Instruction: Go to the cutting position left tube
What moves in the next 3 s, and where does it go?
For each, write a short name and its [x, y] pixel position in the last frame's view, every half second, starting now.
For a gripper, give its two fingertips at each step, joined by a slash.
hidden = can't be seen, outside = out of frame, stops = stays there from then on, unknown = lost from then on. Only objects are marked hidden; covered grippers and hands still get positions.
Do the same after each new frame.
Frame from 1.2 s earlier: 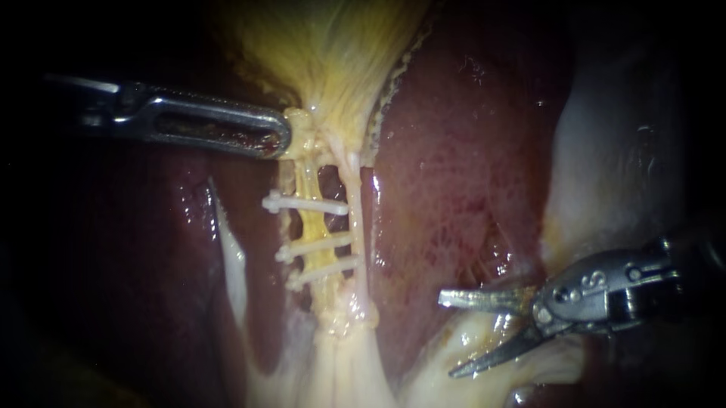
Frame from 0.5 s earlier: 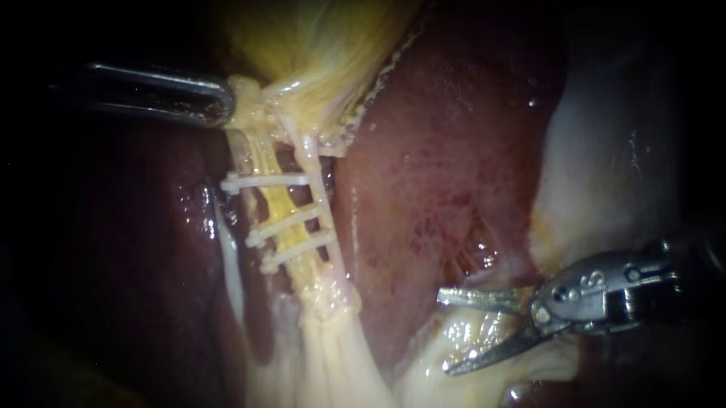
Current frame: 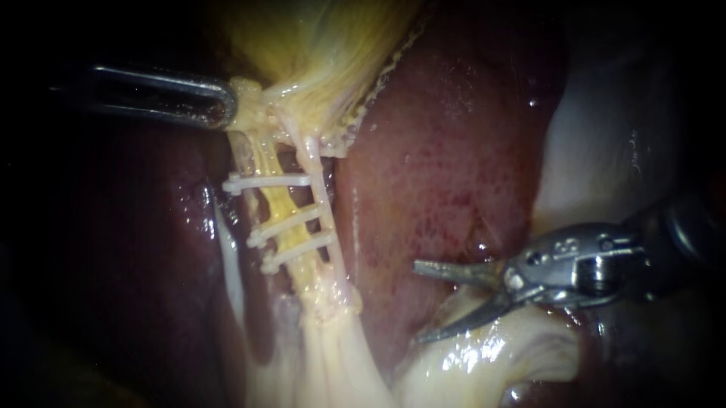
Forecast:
thick yellow tube (cystic duct): [284, 218] [284, 218] [285, 218] [286, 219] [288, 220] [280, 220] [265, 220]
white surgical clip: [267, 181] [267, 183] [268, 184] [269, 185] [271, 185] [261, 187] [246, 189]
white surgical clip: [285, 224] [286, 225] [286, 226] [288, 227] [289, 228] [281, 233] [265, 240]
white surgical clip: [297, 250] [298, 251] [299, 252] [300, 253] [303, 253] [295, 258] [284, 260]
right gripper: [414, 266]/[416, 341] [375, 241]/[374, 306] [336, 217]/[333, 271] [307, 198]/[302, 244] [294, 187]/[288, 228] [271, 195]/[264, 233] [234, 207]/[220, 244]

